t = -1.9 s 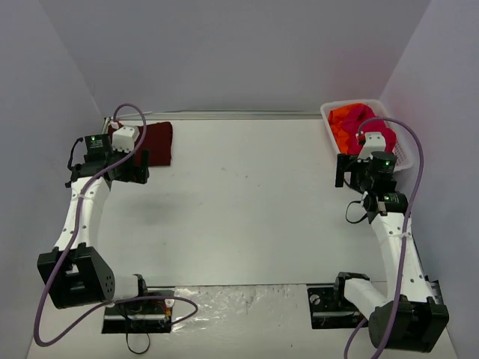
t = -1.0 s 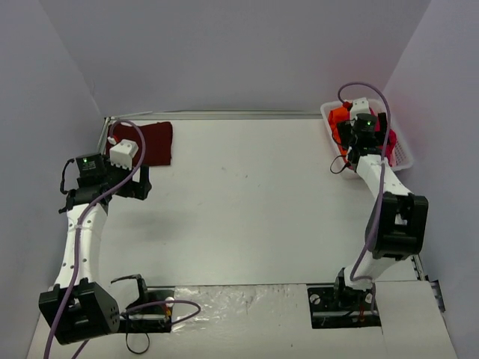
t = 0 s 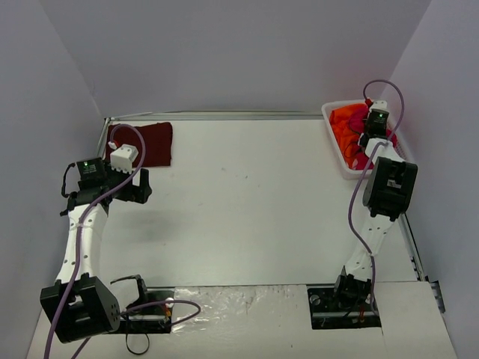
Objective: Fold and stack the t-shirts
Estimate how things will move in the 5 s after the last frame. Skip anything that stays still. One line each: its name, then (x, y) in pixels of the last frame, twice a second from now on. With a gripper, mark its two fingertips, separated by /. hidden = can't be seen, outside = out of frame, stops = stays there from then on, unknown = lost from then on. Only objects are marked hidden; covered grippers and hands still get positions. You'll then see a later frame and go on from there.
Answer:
crimson t-shirt: (370, 138) (366, 135) (344, 135) (305, 133) (288, 178) (285, 192) (284, 192) (284, 192) (282, 193) (286, 190) (287, 189)
robot's right gripper: (377, 138)/(379, 138) (377, 130)/(379, 130) (350, 122)/(352, 122) (324, 91)/(326, 90) (289, 151)/(310, 136) (301, 153)/(325, 137) (303, 182)/(329, 172) (302, 181)/(328, 175) (308, 197)/(334, 194) (320, 173)/(346, 175) (319, 173)/(345, 175)

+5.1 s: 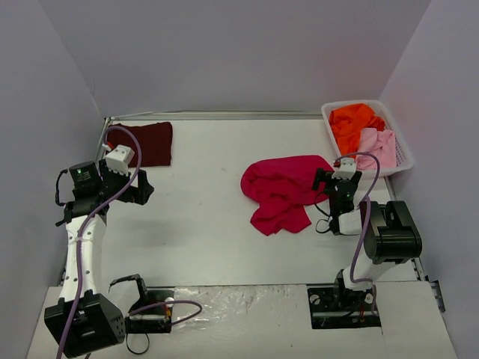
crimson t-shirt: (287, 189) (287, 189) (287, 189) (287, 189) (287, 189) (287, 189) (287, 189) (287, 189) (283, 195) (267, 193) (265, 169)
robot's right gripper: (319, 173)/(345, 175) (319, 173)/(345, 175) (319, 173)/(345, 175) (319, 173)/(345, 175) (319, 173)/(345, 175) (319, 173)/(345, 175) (316, 174)/(342, 174) (296, 146)/(321, 135) (272, 186)/(284, 174) (260, 168)/(261, 167) (287, 126)/(288, 124)

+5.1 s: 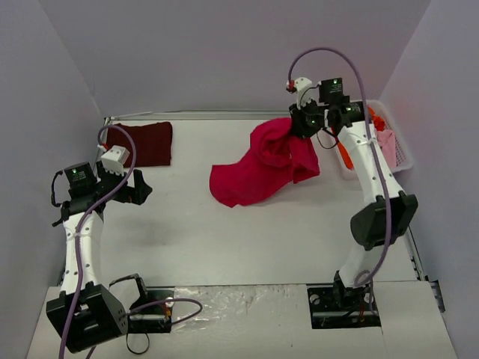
crimson t-shirt: (265, 164) (278, 176) (278, 176) (278, 176) (278, 176) (278, 176) (278, 176) (272, 179) (258, 186) (240, 196) (238, 203)
robot's right gripper: (289, 134)/(292, 132) (286, 175)/(300, 166) (277, 190)/(288, 175) (252, 210)/(256, 198) (252, 215)/(255, 204) (244, 214)/(247, 203) (236, 208)/(238, 200) (227, 203)/(228, 202) (196, 200)/(196, 198) (288, 130)/(289, 129) (294, 165)/(295, 164)

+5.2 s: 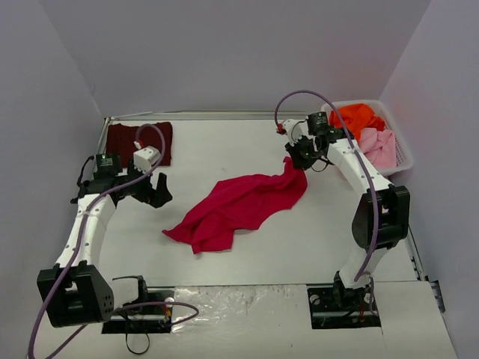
crimson t-shirt: (238, 206) (238, 206) (238, 207) (238, 207) (238, 207) (237, 198) (235, 173) (236, 158) (238, 182) (236, 146) (241, 137)
robot's left gripper: (152, 187)/(172, 197) (162, 212)/(174, 232) (162, 226)/(169, 248) (166, 227)/(169, 244) (167, 232)/(167, 234) (161, 212)/(162, 213) (141, 126)/(142, 127) (117, 142)/(119, 143) (126, 128)/(128, 129) (156, 128)/(158, 128) (122, 125)/(124, 127)
robot's right gripper: (294, 167)/(295, 166) (295, 171)/(296, 170) (295, 174)/(296, 174) (296, 176)/(297, 176) (296, 177)/(297, 176) (300, 175)/(300, 174) (316, 91)/(317, 90) (346, 112)/(348, 111) (339, 93)/(341, 92) (315, 90)/(316, 89) (369, 88)/(371, 87)

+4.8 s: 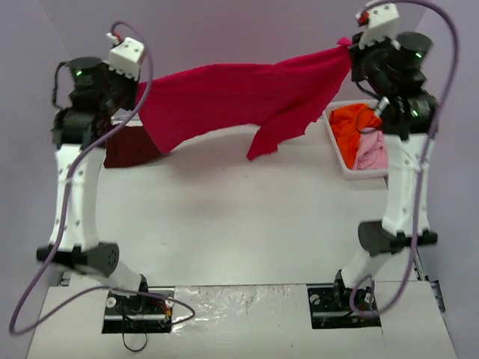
crimson t-shirt: (239, 99) (243, 174) (242, 188) (242, 188) (244, 187) (246, 186) (253, 183) (257, 181) stops
robot's left gripper: (136, 87)/(138, 88) (145, 196)/(152, 206) (154, 186)/(161, 198) (167, 174)/(175, 179) (165, 164)/(174, 169) (167, 163)/(176, 168) (167, 159)/(176, 164) (175, 153)/(185, 158) (181, 161)/(190, 165) (189, 161)/(191, 162) (197, 163)/(198, 164)
robot's right gripper: (350, 51)/(351, 50) (328, 167)/(343, 156) (326, 152)/(330, 149) (302, 161)/(303, 160) (296, 159)/(297, 159) (300, 154)/(301, 153) (310, 148)/(311, 147) (316, 147)/(317, 147) (314, 147)/(317, 146) (303, 155)/(312, 150) (306, 158)/(307, 158)

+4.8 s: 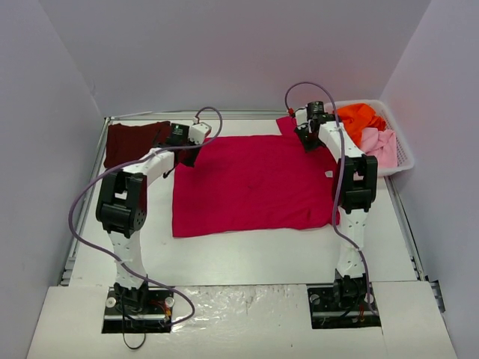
crimson t-shirt: (257, 180) (256, 179) (255, 178) (251, 172) (247, 167) stops
robot's left gripper: (194, 160)/(195, 161) (195, 165)/(196, 166) (194, 164)/(195, 164) (191, 156)/(192, 156) (183, 151)/(184, 151) (179, 147)/(186, 151) (168, 161)/(175, 166) (160, 192)/(167, 198) (157, 193)/(165, 199) stops
robot's right gripper: (305, 152)/(307, 151) (306, 161)/(307, 160) (305, 159)/(306, 159) (298, 149)/(298, 149) (288, 143)/(289, 143) (288, 142)/(294, 137) (308, 162)/(317, 156) (320, 194)/(329, 189) (317, 197)/(323, 193) (319, 196)/(320, 196) (327, 200)/(328, 199)

